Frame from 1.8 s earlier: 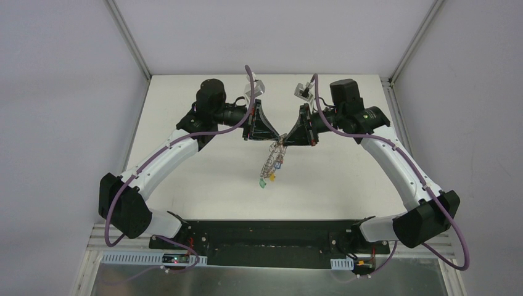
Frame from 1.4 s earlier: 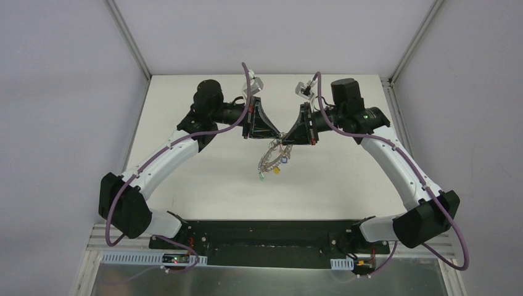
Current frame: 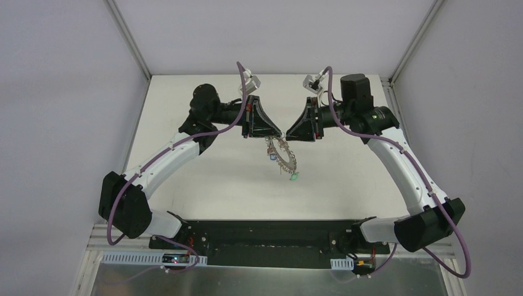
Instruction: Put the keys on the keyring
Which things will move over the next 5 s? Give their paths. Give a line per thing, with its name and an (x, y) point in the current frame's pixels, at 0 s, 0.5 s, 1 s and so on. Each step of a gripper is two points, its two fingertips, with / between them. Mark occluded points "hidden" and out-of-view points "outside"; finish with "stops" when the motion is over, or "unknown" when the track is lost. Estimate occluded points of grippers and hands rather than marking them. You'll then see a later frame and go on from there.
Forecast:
large metal keyring with tagged keys: (281, 155) (278, 158) (278, 158) (274, 163) (272, 167) (272, 167) (270, 167) (270, 165) (272, 167) (273, 165) (278, 159)
key with yellow tag: (288, 137) (285, 141) (285, 142) (281, 146) (278, 149) (279, 151) (279, 153) (279, 152) (279, 152) (281, 147) (287, 144)
robot's left gripper: (282, 131)/(282, 132) (282, 131)/(282, 132) (282, 132)/(282, 132) (278, 129)/(278, 136) (275, 143)/(276, 148) (277, 144)/(277, 147) (277, 144)/(277, 148) (278, 142)/(279, 145) (278, 144)/(278, 145) (277, 140)/(277, 141) (281, 136)/(281, 136)
robot's right gripper: (286, 138)/(286, 135) (282, 139)/(282, 138) (282, 139)/(282, 139) (278, 146)/(278, 146) (277, 150)/(277, 150) (276, 151)/(276, 151) (277, 151)/(277, 151) (277, 150)/(277, 150) (277, 151)/(277, 151) (278, 146)/(279, 144) (288, 138)/(289, 134)

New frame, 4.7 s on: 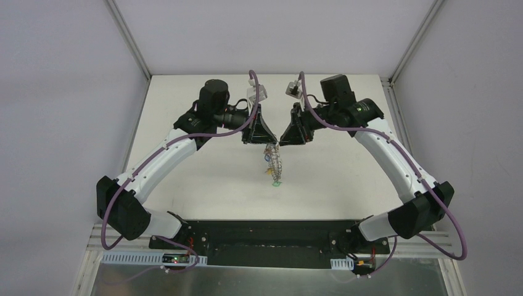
large metal keyring with tagged keys: (274, 162) (281, 157) (277, 154) (275, 153) (274, 154) (276, 152) stops
robot's left gripper: (278, 139)/(278, 140) (282, 134)/(282, 135) (282, 130)/(282, 131) (283, 130)/(283, 131) (283, 129)/(283, 130) (282, 128)/(282, 129) (283, 127)/(283, 128) (281, 124)/(281, 125) stops

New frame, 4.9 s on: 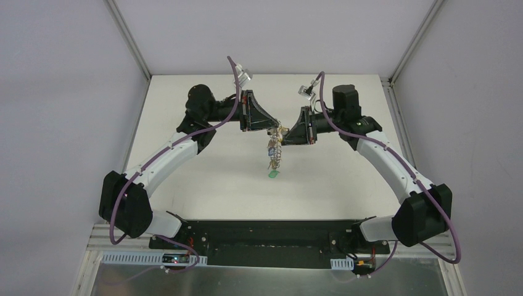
large metal keyring with tagged keys: (275, 148) (275, 150) (272, 154) (270, 156) (275, 158) (279, 151) (293, 147) (306, 144) (316, 142) stops
key with yellow tag: (283, 135) (284, 135) (282, 137) (281, 139) (282, 138) (282, 137) (299, 145) (317, 154) (330, 160) (330, 163) (331, 166)
robot's left gripper: (279, 121)/(279, 122) (279, 122)/(279, 123) (276, 130)/(276, 131) (277, 133)/(277, 134) (275, 134)/(275, 136) (270, 132)/(272, 138) (258, 127)/(266, 142) (250, 127)/(260, 146) (248, 132)/(258, 151) (241, 132)/(253, 152) (228, 128)/(243, 149)
robot's right gripper: (281, 142)/(281, 142) (284, 142)/(284, 142) (287, 145)/(287, 145) (283, 145)/(283, 145) (285, 144)/(285, 144) (286, 143)/(286, 143) (304, 136)/(304, 136) (328, 146)/(328, 146) (334, 166)/(334, 166) (334, 174)/(336, 173) (337, 176)/(345, 174)

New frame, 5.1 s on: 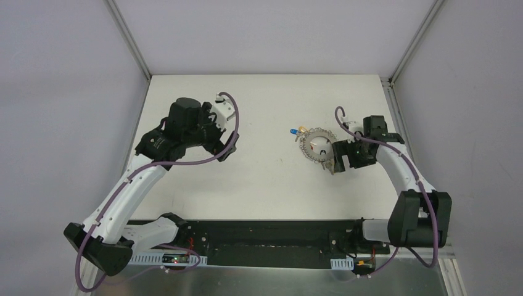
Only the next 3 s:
robot's left gripper: (217, 127)/(236, 147) (179, 125)/(207, 136) (161, 136)/(190, 136) (170, 138)/(197, 140) (172, 138)/(200, 142) (174, 139)/(201, 144) (176, 140)/(203, 145)
robot's right gripper: (335, 170)/(355, 165) (339, 136)/(363, 133) (332, 126)/(354, 123) (333, 128)/(354, 126) (335, 131)/(356, 129) stops

